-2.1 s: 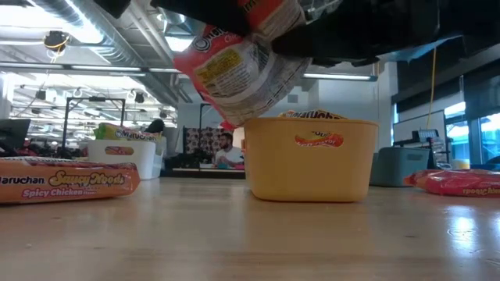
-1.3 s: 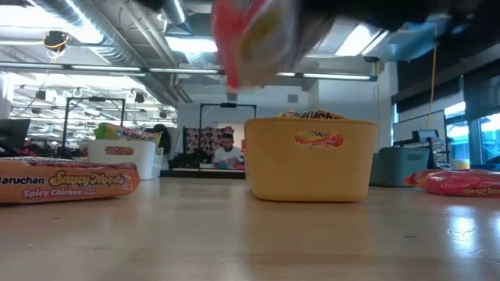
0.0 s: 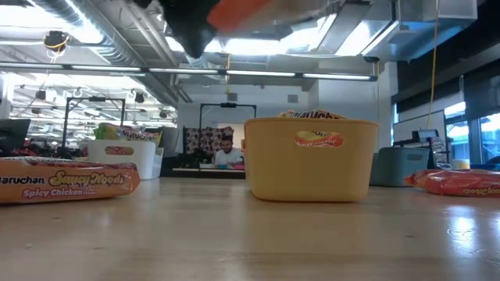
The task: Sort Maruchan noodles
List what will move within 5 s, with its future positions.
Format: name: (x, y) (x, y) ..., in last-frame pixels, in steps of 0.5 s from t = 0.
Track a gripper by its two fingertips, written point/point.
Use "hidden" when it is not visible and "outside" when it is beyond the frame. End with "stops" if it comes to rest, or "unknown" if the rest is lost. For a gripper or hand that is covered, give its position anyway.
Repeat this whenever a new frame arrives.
red and yellow ramen soup packet: (270, 0) (251, 0) (258, 2) (278, 18) (293, 51) (305, 85) (309, 113) (306, 129) (305, 137) (307, 139) (308, 140)
left gripper: (238, 0)/(197, 56) (220, 0)/(208, 69) (226, 2)/(215, 69) (242, 15)/(223, 75) (261, 54)/(252, 73) (275, 87)/(273, 82) (278, 107)/(278, 102) (278, 116)/(280, 112) (261, 118)/(266, 113) (235, 115)/(242, 109) (208, 112)/(217, 105)
right gripper: outside outside outside (335, 15)/(328, 7) (367, 45)/(368, 43) (382, 56)/(387, 58) (363, 56)/(368, 59) (333, 83)/(340, 86) (334, 92)/(340, 95) (355, 90)/(360, 93) (376, 87)/(380, 91)

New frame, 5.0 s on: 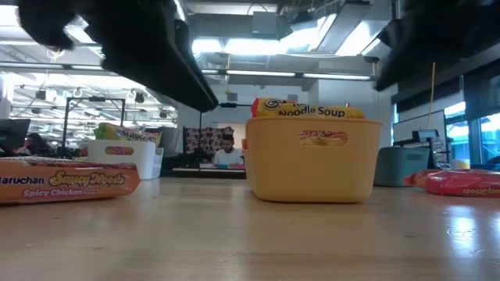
red and yellow ramen soup packet: (308, 140) (308, 140) (300, 141) (298, 141) (298, 141) (298, 141) (298, 141) (298, 141) (298, 141) (298, 141) (293, 141)
yellow plastic basket: (313, 159) (314, 159) (304, 159) (302, 159) (302, 159) (302, 159) (302, 159) (302, 159) (302, 159) (302, 159) (297, 159)
red Saucy Noods packet: (467, 183) (467, 183) (467, 183) (467, 183) (467, 183) (467, 183) (467, 183) (467, 183) (452, 183) (439, 183) (436, 183)
left gripper: (208, 112)/(217, 105) (213, 134)/(221, 127) (207, 142)/(215, 134) (205, 143)/(213, 135) (205, 143)/(213, 135) (205, 143)/(213, 135) (205, 143)/(213, 135) (214, 138)/(223, 131) (216, 135)/(225, 128) (218, 136)/(227, 129) (227, 142)/(233, 136)
right gripper: (376, 87)/(380, 91) (378, 140)/(382, 144) (357, 121)/(363, 126) (346, 130)/(351, 133) (344, 149)/(349, 151) (349, 135)/(354, 137) (390, 116)/(395, 118) (466, 165)/(472, 167) (446, 172)/(452, 174) (396, 152)/(402, 155) (359, 154)/(363, 158)

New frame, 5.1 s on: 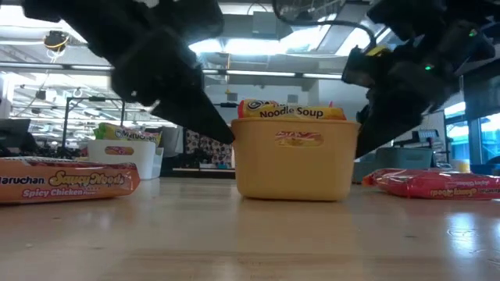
red and yellow ramen soup packet: (292, 140) (267, 147) (267, 147) (267, 147) (267, 147) (267, 147) (269, 147) (272, 146) (272, 146) (267, 146) (261, 147)
yellow plastic basket: (295, 159) (270, 162) (270, 162) (270, 162) (270, 162) (270, 162) (270, 162) (270, 162) (270, 162) (270, 162) (264, 162)
red Saucy Noods packet: (436, 183) (436, 183) (436, 183) (415, 184) (380, 185) (363, 186) (368, 186) (380, 187) stops
left gripper: (229, 144)/(234, 138) (222, 155)/(227, 150) (215, 152)/(220, 146) (227, 154)/(233, 148) (253, 159)/(259, 153) (271, 182)/(276, 177) (282, 193)/(287, 188) (293, 193)/(298, 187) (293, 190)/(298, 185) (257, 192)/(263, 187) (252, 182)/(257, 176)
right gripper: (352, 155)/(355, 159) (316, 151)/(321, 155) (405, 160)/(411, 164) (426, 163)/(434, 168) (403, 161)/(412, 167) (397, 165)/(405, 172) (389, 161)/(396, 169) (363, 147)/(367, 157) (423, 160)/(443, 170) (426, 166)/(447, 177) (420, 168)/(440, 177)

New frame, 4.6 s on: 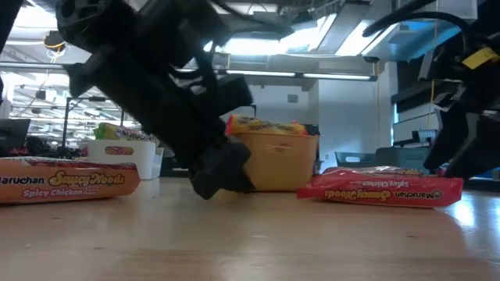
red Saucy Noods packet: (380, 187) (380, 187) (374, 186) (363, 186) (359, 186) (359, 186) (353, 185) (354, 179) (370, 165) (385, 151) (383, 142)
left gripper: (248, 193)/(255, 188) (252, 179)/(258, 173) (280, 192)/(286, 186) (308, 175)/(315, 167) (307, 160)/(313, 154) (301, 166)/(306, 161) (302, 183)/(307, 177) (306, 174)/(309, 172) (313, 148)/(311, 154) (321, 121)/(313, 136) (328, 102)/(319, 124)
right gripper: (425, 167)/(445, 178) (419, 169)/(438, 177) (398, 157)/(407, 172) (374, 147)/(383, 164) (394, 131)/(425, 153) (387, 159)/(427, 201) (369, 160)/(399, 193) (376, 155)/(400, 178) (395, 133)/(413, 155) (414, 111)/(426, 131) (414, 94)/(423, 114)

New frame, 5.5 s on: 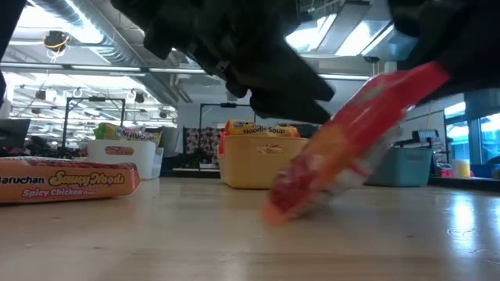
red Saucy Noods packet: (355, 142) (315, 168) (301, 187) (273, 189) (271, 189) (315, 189) (332, 190) (357, 190) (367, 182) (377, 165) (385, 151)
left gripper: (334, 95)/(331, 119) (327, 132)/(323, 141) (319, 152)/(326, 144) (282, 124)/(287, 116) (196, 190)/(210, 180) (226, 201)/(237, 191) (240, 195)/(249, 187) (272, 187)/(278, 180) (289, 201)/(299, 194) (307, 183)/(317, 174) (300, 181)/(309, 173)
right gripper: (387, 84)/(398, 108) (373, 131)/(392, 146) (392, 171)/(424, 188) (381, 191)/(400, 204) (365, 190)/(371, 196) (375, 177)/(384, 187) (400, 179)/(413, 193) (375, 151)/(410, 195) (348, 139)/(385, 181) (339, 119)/(375, 167) (353, 136)/(375, 156)

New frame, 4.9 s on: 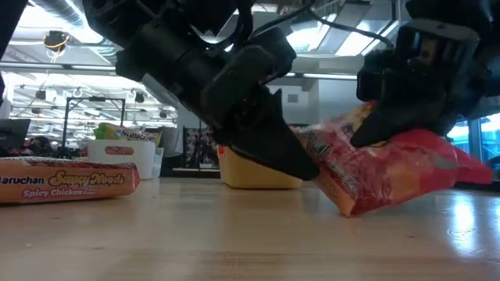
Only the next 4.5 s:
red Saucy Noods packet: (387, 160) (375, 95) (368, 80) (371, 123) (381, 150) (378, 149) (379, 152) (376, 155) (376, 158) (376, 160)
teal plastic basket: hidden (384, 167) (384, 167) (384, 167) (393, 167) stops
left gripper: (309, 180)/(319, 172) (237, 187)/(248, 179) (231, 192)/(245, 183) (237, 194)/(248, 185) (247, 190)/(256, 186) (247, 190)/(256, 186) (249, 190)/(258, 184) (252, 188)/(261, 183) stops
right gripper: (352, 143)/(375, 164) (359, 95)/(375, 101) (360, 87)/(370, 85) (370, 133)/(375, 127) (383, 156)/(388, 152) (378, 154)/(384, 150) (378, 155)/(384, 151) (374, 156)/(381, 153) (377, 153)/(384, 151) (384, 150)/(388, 148)

